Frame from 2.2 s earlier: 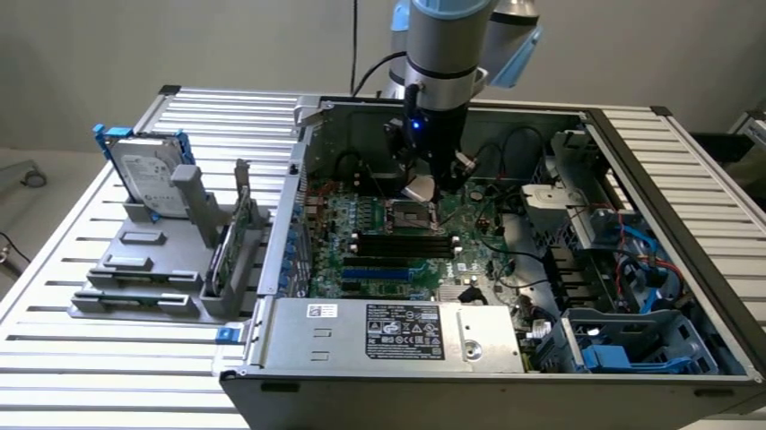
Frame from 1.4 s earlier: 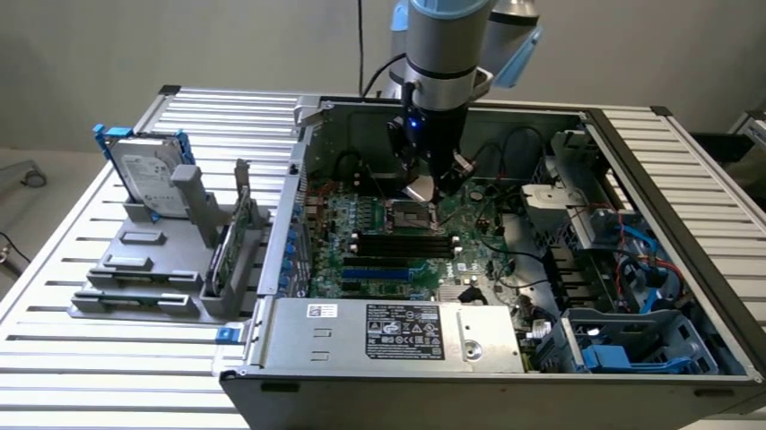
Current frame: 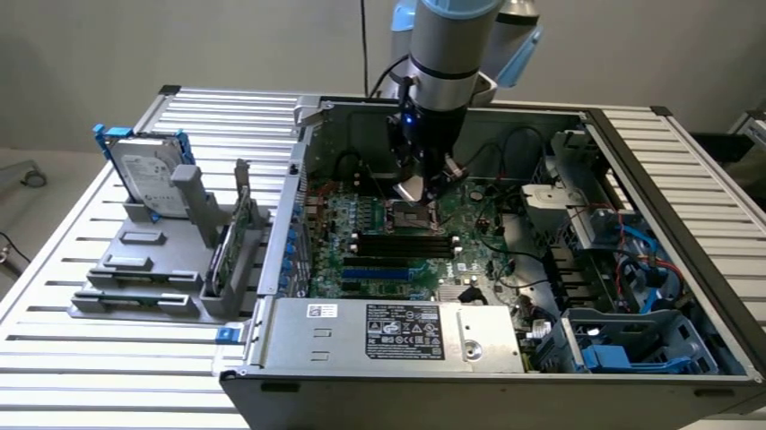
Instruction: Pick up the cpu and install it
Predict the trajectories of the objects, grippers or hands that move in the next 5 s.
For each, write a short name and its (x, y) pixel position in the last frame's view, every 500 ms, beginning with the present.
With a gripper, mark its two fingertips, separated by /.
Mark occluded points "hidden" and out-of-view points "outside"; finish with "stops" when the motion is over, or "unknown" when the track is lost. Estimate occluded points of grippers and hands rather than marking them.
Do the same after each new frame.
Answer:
gripper: (425, 202)/(407, 182) (425, 202)/(408, 182) (424, 204)/(409, 183) (423, 206)/(410, 184) (421, 207)/(410, 185) (420, 209)/(411, 186) (418, 210)/(412, 187) (417, 211)/(413, 188) stops

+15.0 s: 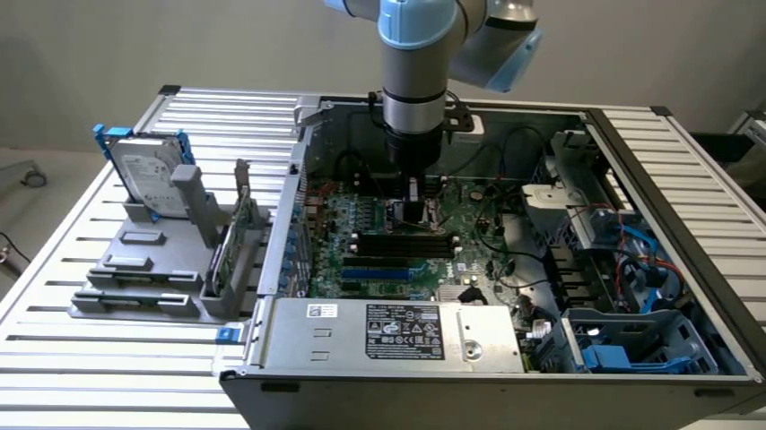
gripper: (412, 227)/(410, 206) (412, 227)/(410, 205) (412, 228)/(410, 203) (412, 227)/(410, 203) (412, 225)/(411, 201) (413, 220)/(411, 197) (413, 210)/(412, 198) (413, 204)/(413, 201) stops

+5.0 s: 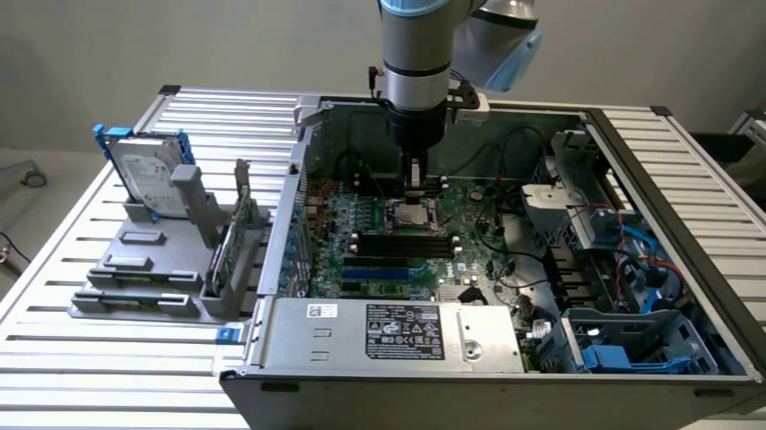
gripper: (413, 202)/(413, 202) (414, 203)/(414, 202) (415, 204)/(415, 203) (416, 204)/(416, 204) (419, 200)/(419, 200) (423, 194)/(423, 194) (431, 194)/(431, 194) (443, 192)/(442, 191) (457, 184)/(457, 184) (473, 184)/(473, 183) (487, 185)/(487, 185)

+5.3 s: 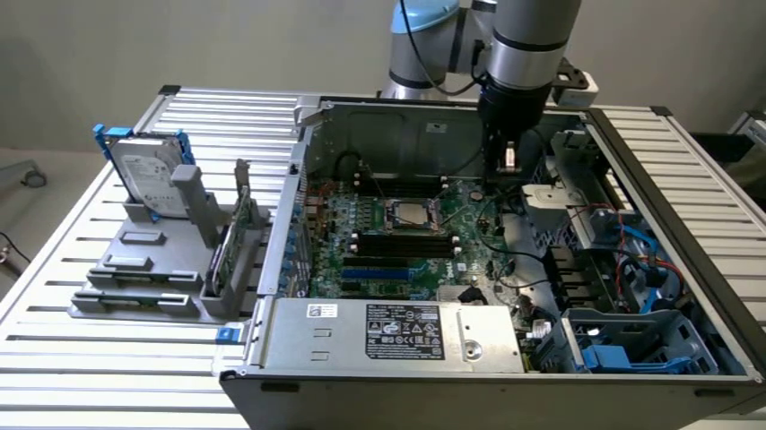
gripper: (489, 188)/(489, 187) (487, 191)/(487, 191) (485, 194)/(485, 194) (484, 195)/(484, 194) (481, 190)/(481, 190) (477, 189)/(477, 189) (475, 190)/(475, 190) (475, 192)/(475, 192) (470, 192)/(470, 191) (464, 191)/(464, 190) (456, 189)/(456, 189)

